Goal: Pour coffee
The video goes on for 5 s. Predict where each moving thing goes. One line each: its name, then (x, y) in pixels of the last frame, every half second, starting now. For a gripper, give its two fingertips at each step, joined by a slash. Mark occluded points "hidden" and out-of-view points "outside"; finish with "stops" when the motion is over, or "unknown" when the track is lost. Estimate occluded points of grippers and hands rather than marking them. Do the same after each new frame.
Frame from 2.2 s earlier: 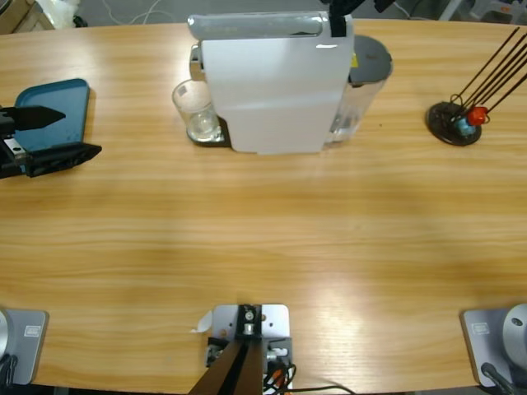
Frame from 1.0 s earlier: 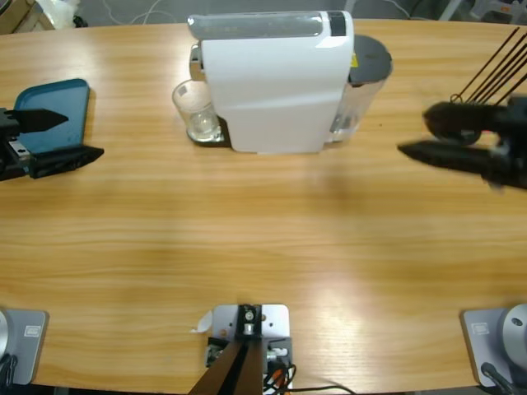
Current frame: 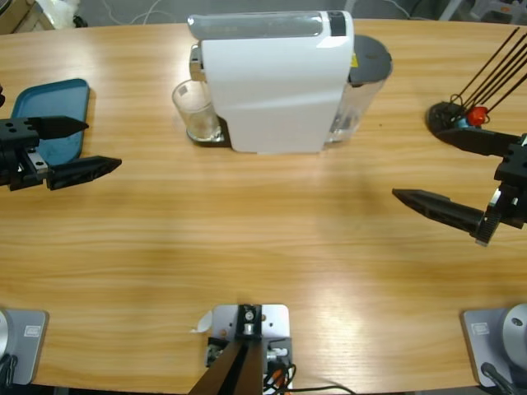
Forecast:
robot's left gripper: (64, 125)/(95, 164) (65, 125)/(96, 164) (68, 126)/(98, 166) (70, 126)/(100, 166) (75, 133)/(104, 173) (65, 129)/(97, 170) (44, 117)/(78, 161) (43, 116)/(78, 159) (43, 116)/(78, 159) (44, 115)/(78, 158) (74, 112)/(105, 159)

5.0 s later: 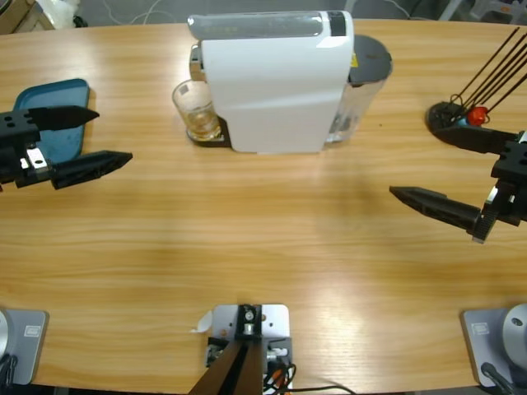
clear glass cup: (197, 110) (197, 110) (197, 110) (197, 110) (197, 110) (197, 110) (114, 93) (47, 87) (25, 98) (31, 105) (31, 105)
robot's left gripper: (74, 112)/(105, 159) (137, 104)/(162, 131) (144, 95)/(168, 122) (164, 91)/(186, 117) (177, 95)/(196, 118) (183, 95)/(195, 110) (130, 83)/(145, 97) (10, 90)/(32, 92) outside/(17, 94) outside/(39, 102) outside/(12, 98)
robot's right gripper: (415, 192)/(454, 138) (415, 193)/(454, 139) (412, 194)/(451, 140) (406, 196)/(445, 144) (406, 196)/(444, 144) (405, 197)/(443, 145) (403, 198)/(441, 146) (401, 203)/(437, 150) stops

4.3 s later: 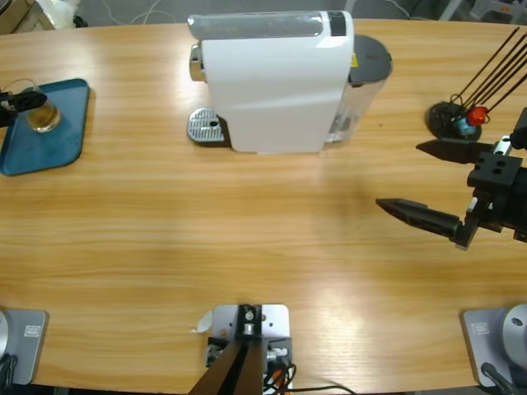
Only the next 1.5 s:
robot's left gripper: outside/(34, 102) outside/(33, 112) outside (107, 136)/(135, 178)

